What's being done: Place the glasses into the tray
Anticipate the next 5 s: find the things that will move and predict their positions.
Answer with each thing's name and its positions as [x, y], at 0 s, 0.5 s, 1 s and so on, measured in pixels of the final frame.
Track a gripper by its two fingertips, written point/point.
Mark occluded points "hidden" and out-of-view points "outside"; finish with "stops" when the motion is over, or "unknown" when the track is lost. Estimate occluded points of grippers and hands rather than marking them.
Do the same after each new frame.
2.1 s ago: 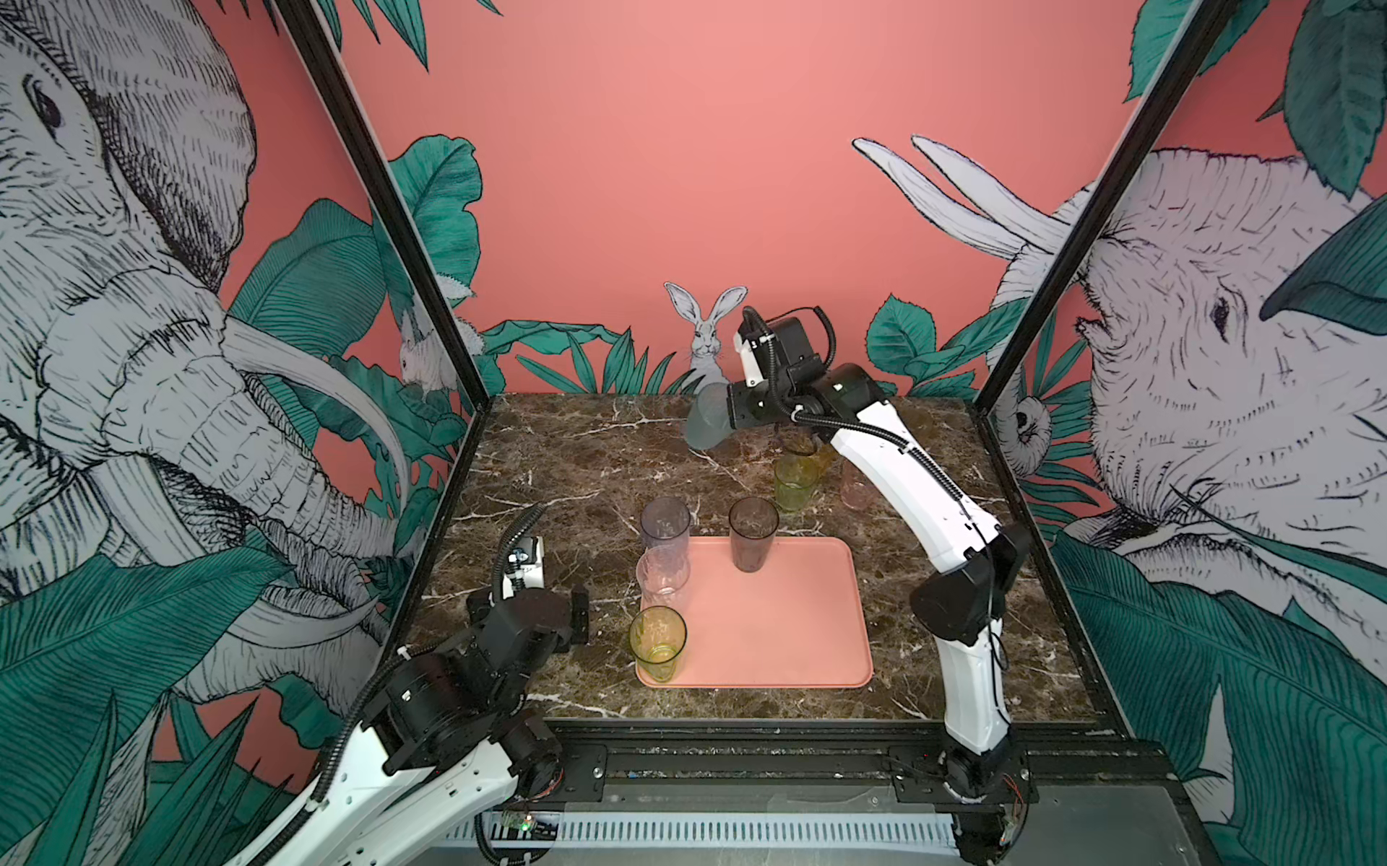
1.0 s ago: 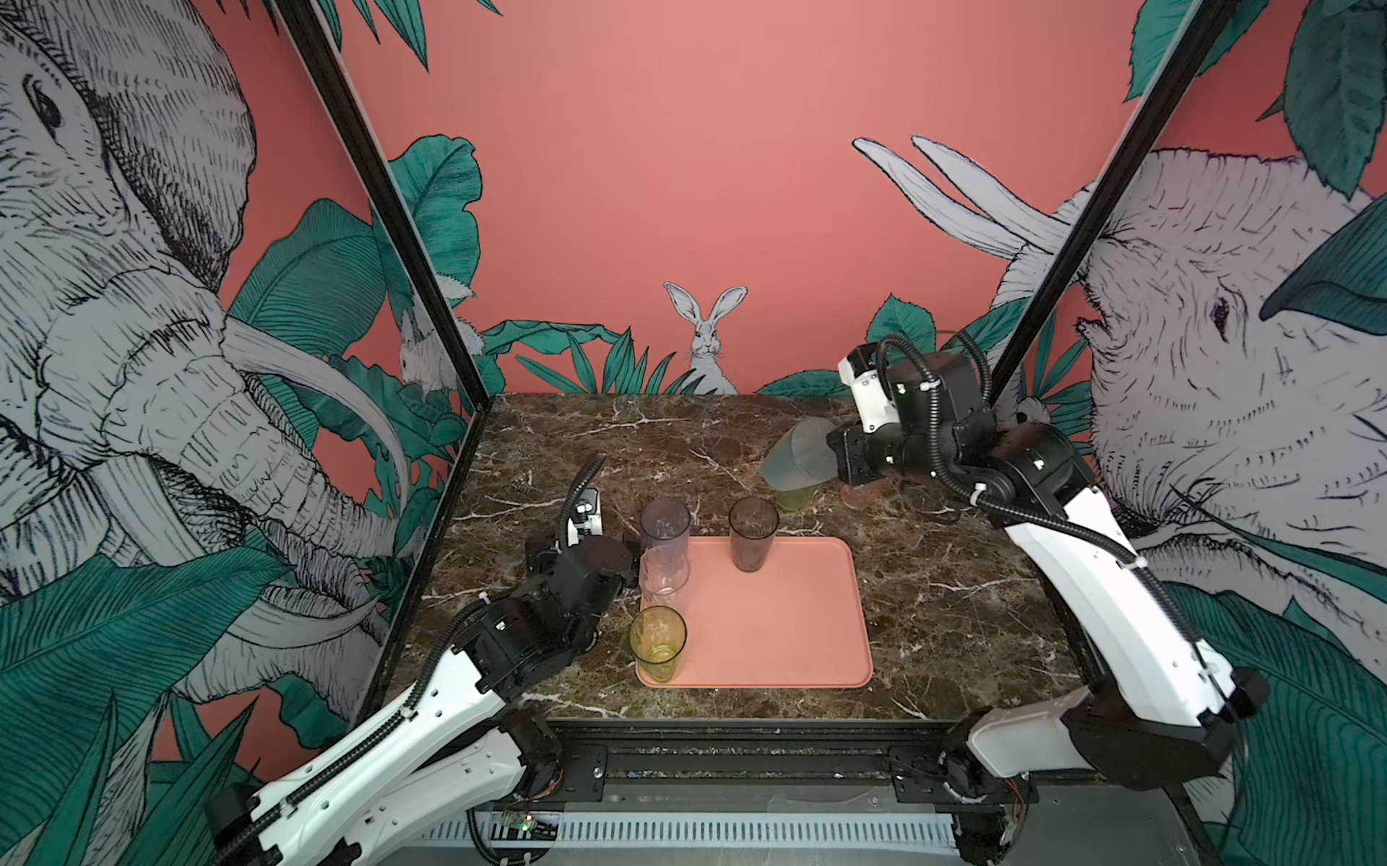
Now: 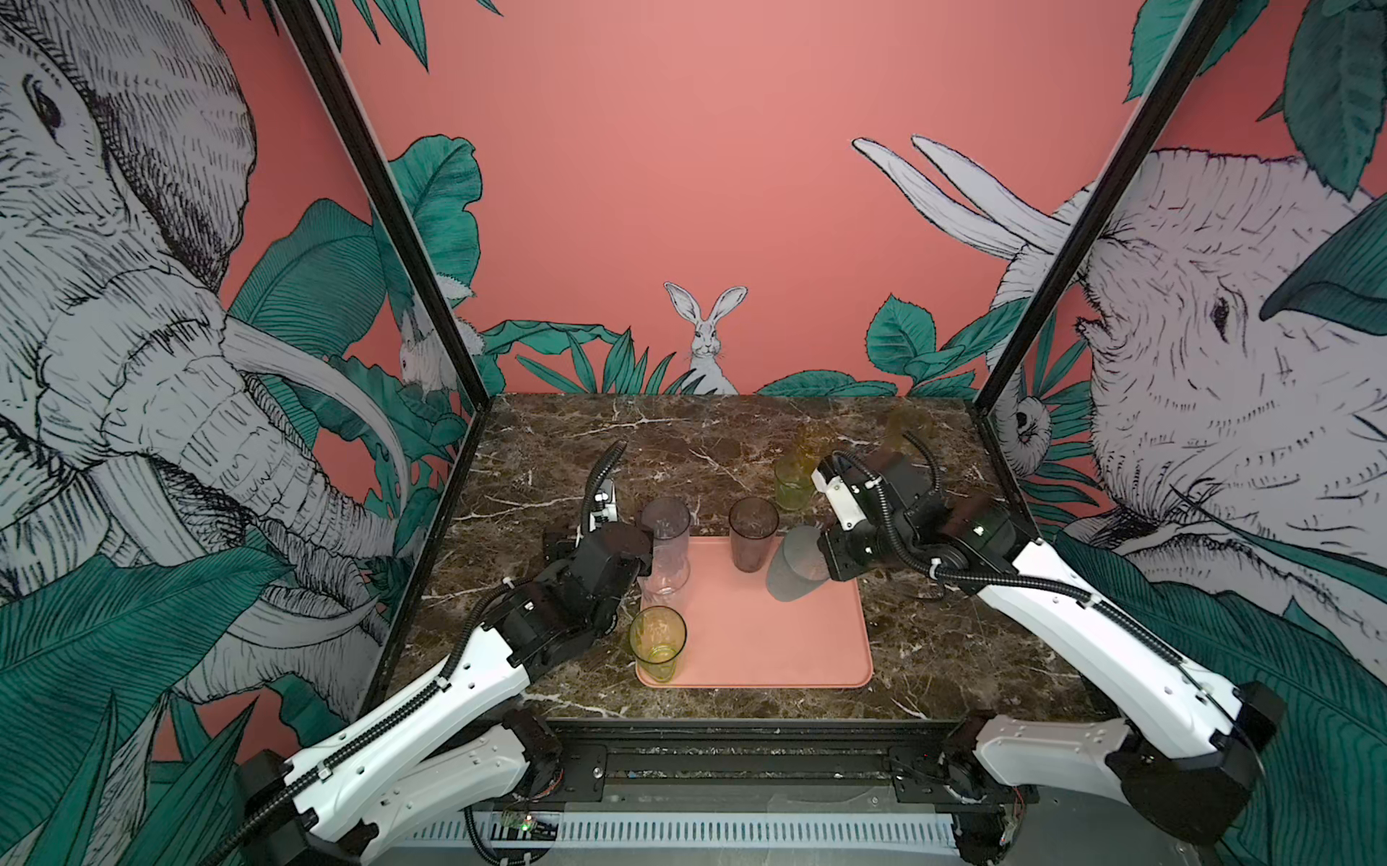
frosted grey-blue glass: [798, 563] [793, 589] [781, 597] [770, 602] [762, 594] stops
robot's right gripper: [821, 547]/[824, 545] [814, 573]/[817, 572] [801, 580]/[804, 579] [791, 587]/[794, 586] [782, 583]/[785, 581] [773, 572]/[776, 571] [772, 573]/[775, 572] [763, 575]/[780, 568] [761, 553]/[786, 544] [780, 500]/[825, 483] [828, 440]/[880, 431]

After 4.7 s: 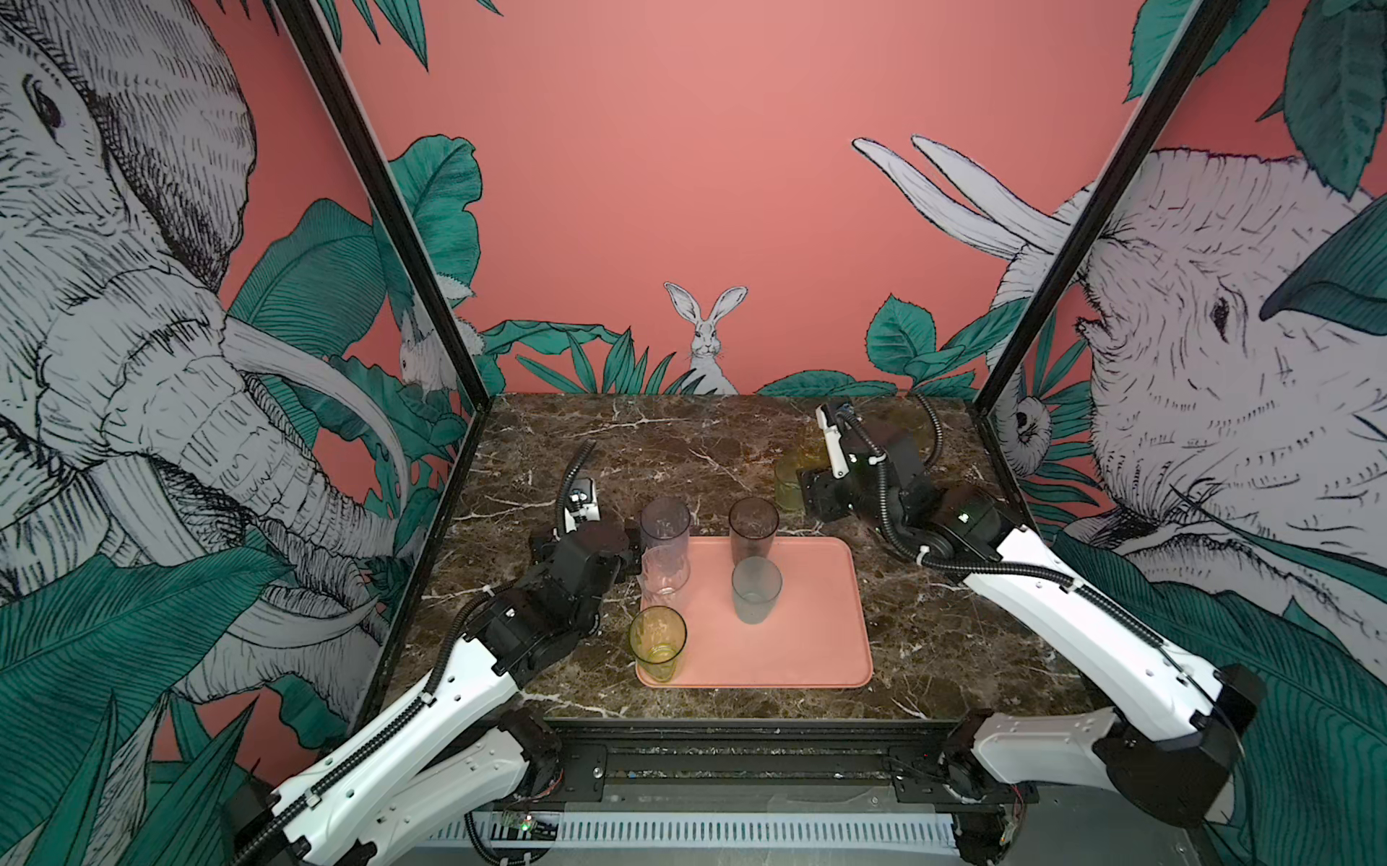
robot's right gripper: [800, 472]/[847, 458] [855, 417]/[909, 414] [891, 395]/[941, 404] [911, 397]/[955, 412] [913, 412]/[954, 428] [918, 420]/[953, 435] [920, 429]/[942, 439] [922, 431]/[934, 437] [925, 434]/[928, 435] [935, 420]/[938, 422] [930, 408]/[933, 410]

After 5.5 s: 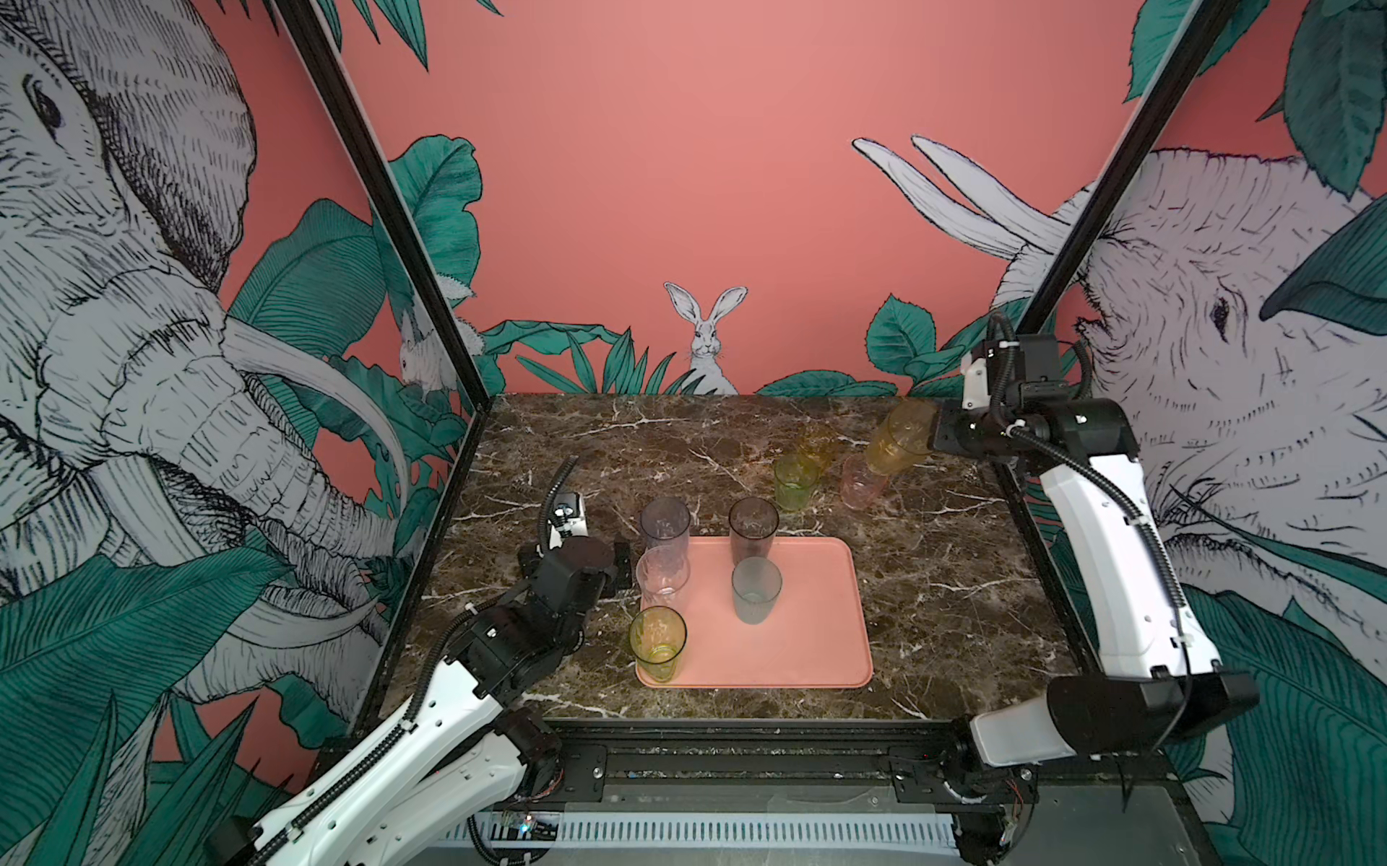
tall amber glass: [902, 437] [902, 500] [896, 558] [870, 595] [839, 628] [800, 637] [787, 637] [774, 637] [768, 637] stops
robot's right gripper: [937, 433]/[941, 434] [938, 495]/[942, 496] [927, 554]/[931, 554] [908, 603]/[912, 603] [863, 613]/[866, 612] [821, 622]/[824, 620] [800, 622]/[804, 620] [794, 620]/[797, 619] [789, 621]/[792, 619] [784, 621]/[790, 618] [777, 619]/[791, 612]

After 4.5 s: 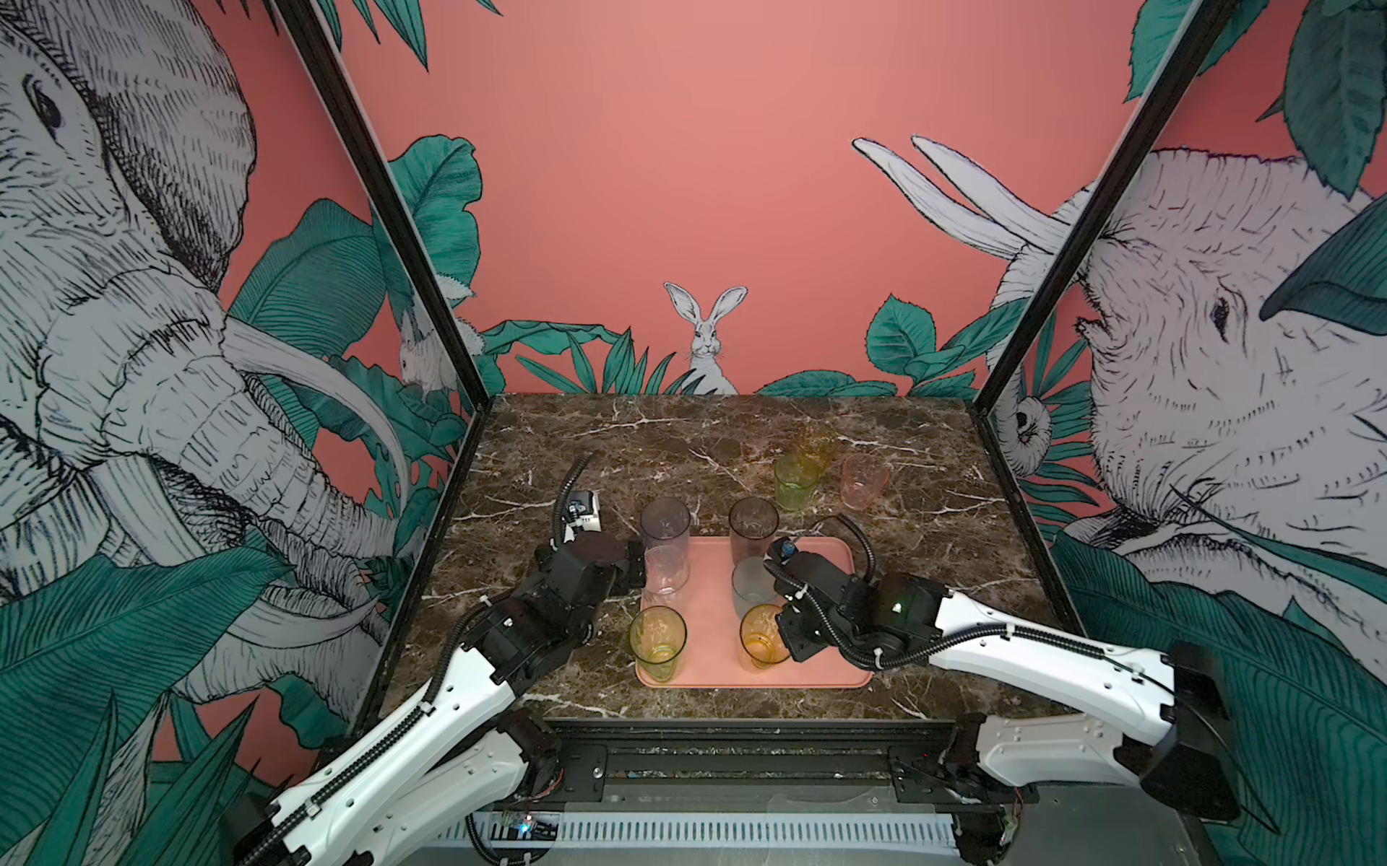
robot's right gripper: [784, 621]/[790, 618] [777, 619]/[791, 612] [772, 595]/[794, 582] [775, 514]/[804, 501] [786, 458]/[824, 444] [802, 437]/[838, 432] [820, 428]/[854, 429] [822, 423]/[854, 427] [827, 432]/[856, 435] stops

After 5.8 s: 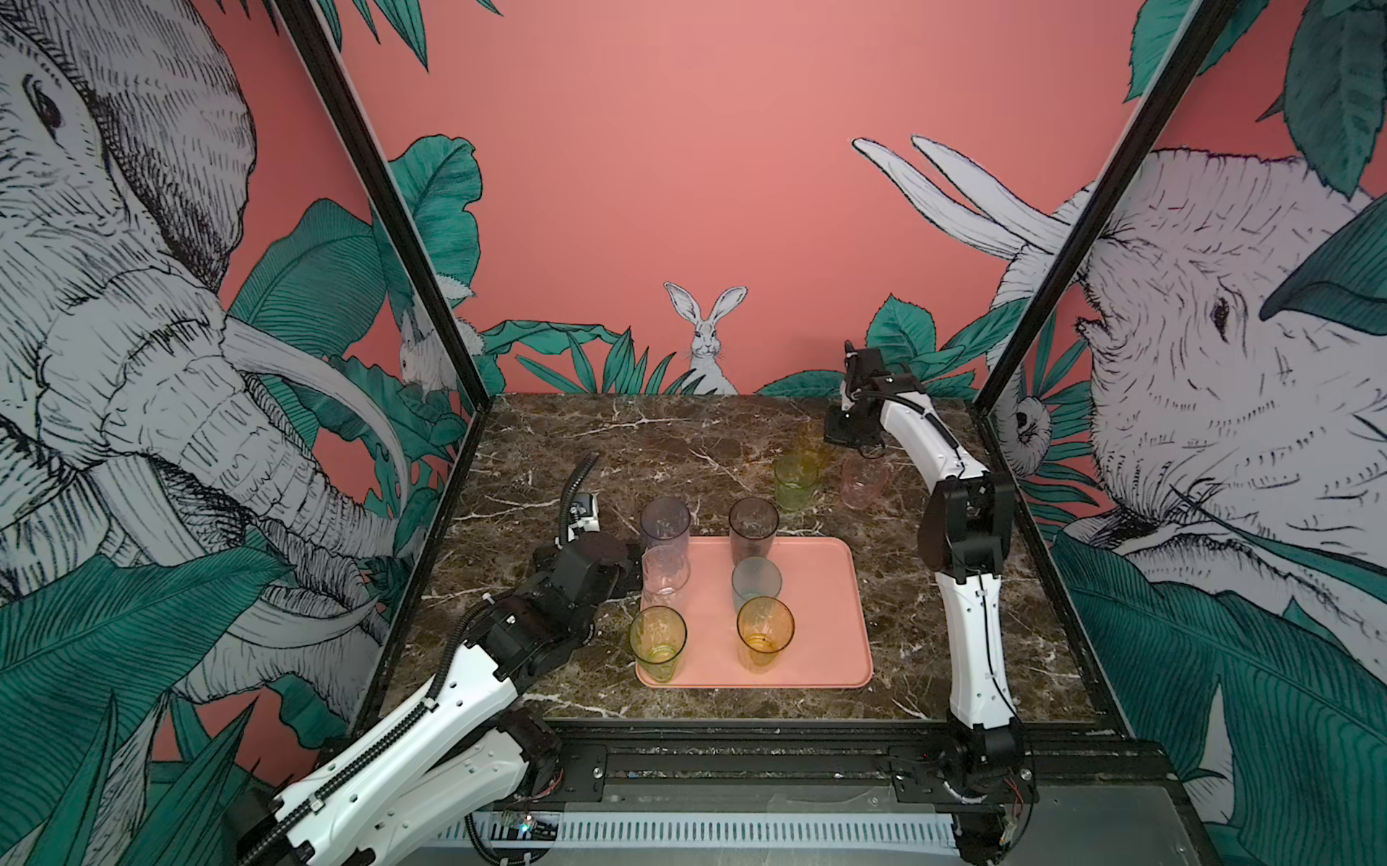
short amber glass: [813, 457] [817, 449] [834, 421] [838, 444] [827, 487] [820, 517] [817, 528] [812, 536] stops
robot's right gripper: [833, 440]/[836, 441] [839, 438]/[841, 438] [863, 412]/[865, 413] [863, 438]/[865, 439] [851, 484]/[853, 484] [844, 516]/[846, 516] [838, 529]/[840, 529] stops

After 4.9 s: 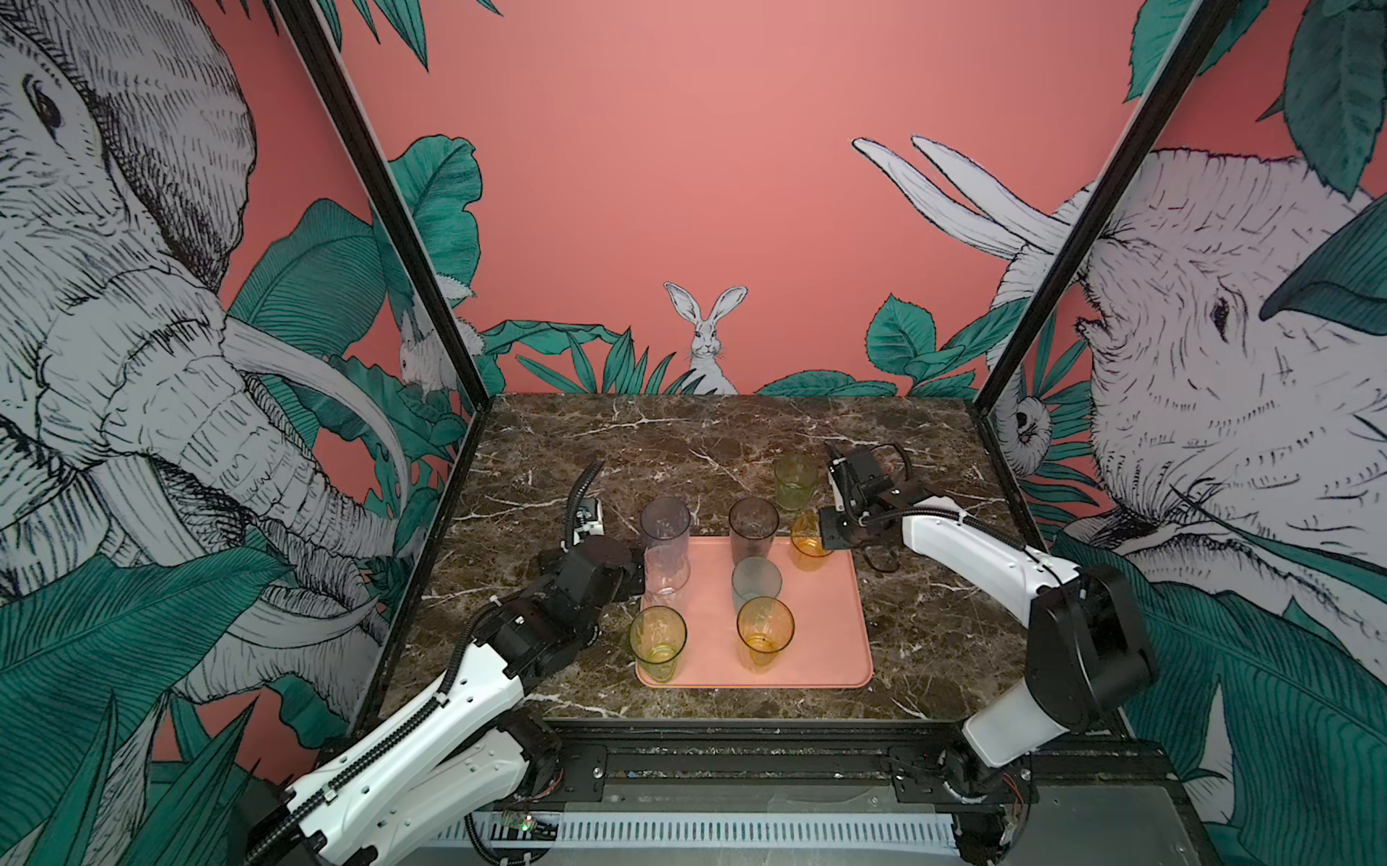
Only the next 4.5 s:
robot's right gripper: [834, 534]/[837, 533] [827, 530]/[845, 529] [823, 485]/[848, 484] [825, 458]/[850, 459] [817, 457]/[842, 457] [807, 459]/[831, 459] [800, 462]/[825, 462] [797, 469]/[822, 469] [799, 473]/[813, 473] [806, 475]/[809, 475]

